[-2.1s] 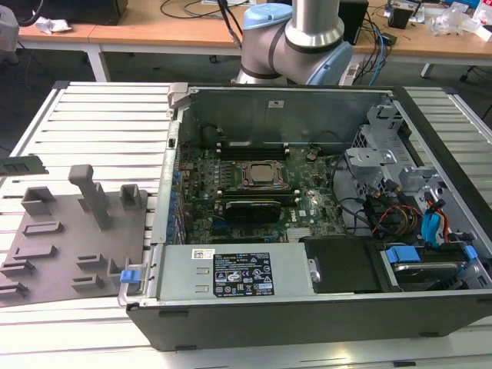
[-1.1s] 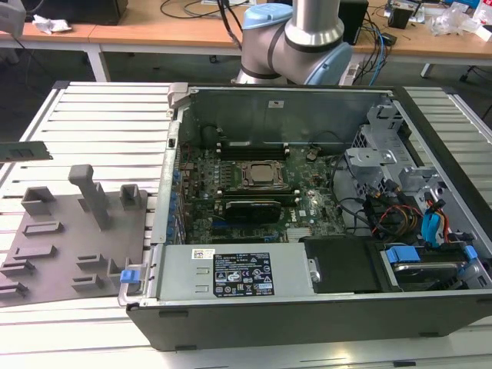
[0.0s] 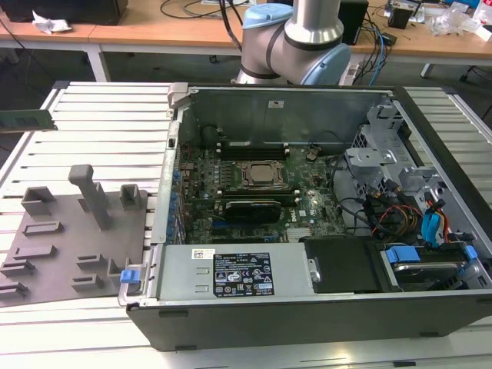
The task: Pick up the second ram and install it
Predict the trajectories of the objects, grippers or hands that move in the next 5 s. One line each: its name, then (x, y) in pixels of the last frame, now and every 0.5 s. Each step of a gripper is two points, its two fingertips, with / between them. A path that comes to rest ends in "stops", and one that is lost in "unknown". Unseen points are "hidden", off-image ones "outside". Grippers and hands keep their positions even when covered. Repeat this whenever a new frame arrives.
green RAM stick: (0, 122) (0, 119) (4, 117) (13, 117) (22, 117) (35, 118) (52, 118) (69, 118) (92, 118) (114, 118) (132, 118)
gripper: outside outside outside outside outside (2, 157)/(1, 159) (21, 156)/(19, 158) (43, 154)/(42, 157) (61, 153)/(60, 156) (92, 151)/(91, 153) (108, 150)/(108, 152)

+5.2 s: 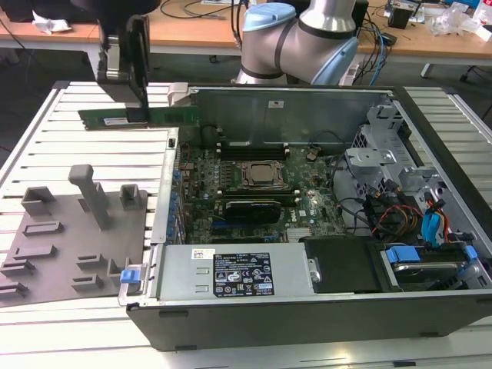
green RAM stick: (139, 118) (161, 118) (186, 118) (211, 118) (222, 118) (235, 118) (248, 118) (262, 118) (275, 118) stops
gripper: (115, 149)/(115, 152) (137, 148)/(136, 150) (163, 146)/(163, 148) (188, 144)/(188, 147) (201, 143)/(201, 146) (215, 142)/(215, 145) (229, 141)/(230, 144) (244, 140)/(244, 143) (258, 139)/(259, 142) (259, 136)/(259, 139) (261, 136)/(261, 138)

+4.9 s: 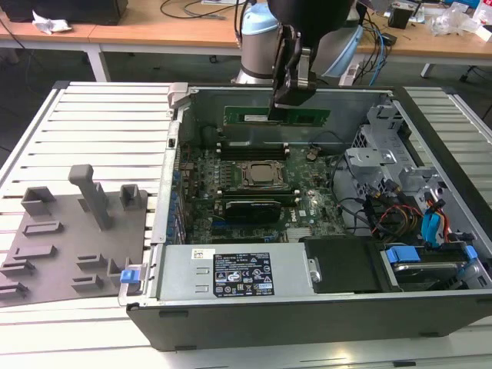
green RAM stick: (277, 116) (280, 113) (281, 112) (282, 116) (288, 121) (295, 125) stops
gripper: (259, 136)/(260, 138) (264, 132)/(265, 134) (266, 127)/(267, 129) (268, 133)/(268, 135) (273, 136)/(273, 138) (283, 142)/(283, 144) stops

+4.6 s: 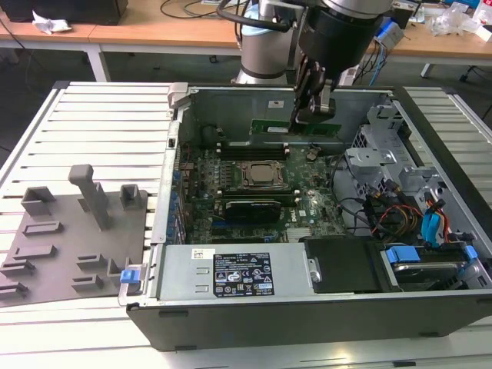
green RAM stick: (295, 128) (294, 129) (292, 134) (291, 138) (290, 142) (289, 145) (289, 147) (288, 150) (283, 152) (277, 155) (272, 157)
gripper: (284, 144)/(284, 146) (281, 146)/(282, 148) (280, 151)/(280, 153) (280, 154)/(280, 156) (279, 158)/(280, 160) (279, 161)/(279, 163) (279, 163)/(279, 166) (278, 165)/(279, 167) (278, 167)/(278, 169) (278, 169)/(278, 171) (273, 169)/(273, 171)

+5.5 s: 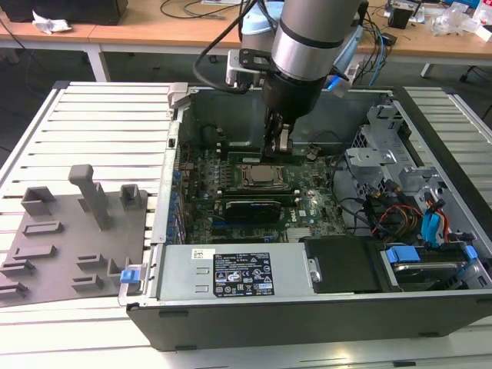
green RAM stick: (266, 160) (265, 163) (263, 168) (261, 174) (260, 178) (260, 181) (260, 183) (260, 185) stops
gripper: (257, 175)/(257, 177) (256, 178)/(256, 180) (254, 184)/(254, 185) (252, 190)/(252, 191) (252, 194)/(252, 196) (252, 198)/(252, 200) (252, 201)/(252, 203) stops

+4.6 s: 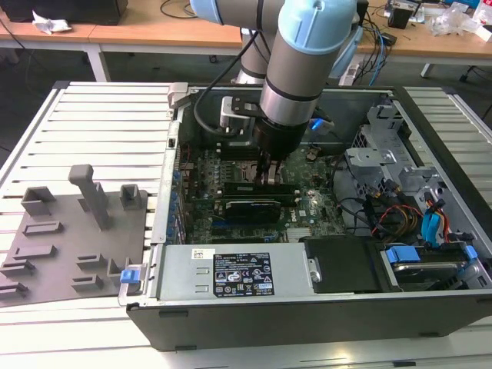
gripper: (252, 204)/(252, 206) (252, 205)/(252, 206) (252, 205)/(252, 207) (252, 205)/(252, 207) (252, 205)/(252, 207) (253, 205)/(253, 207) (253, 206)/(253, 207) (253, 207)/(253, 209) (253, 200)/(253, 205) (254, 189)/(254, 190) (254, 189)/(254, 189)

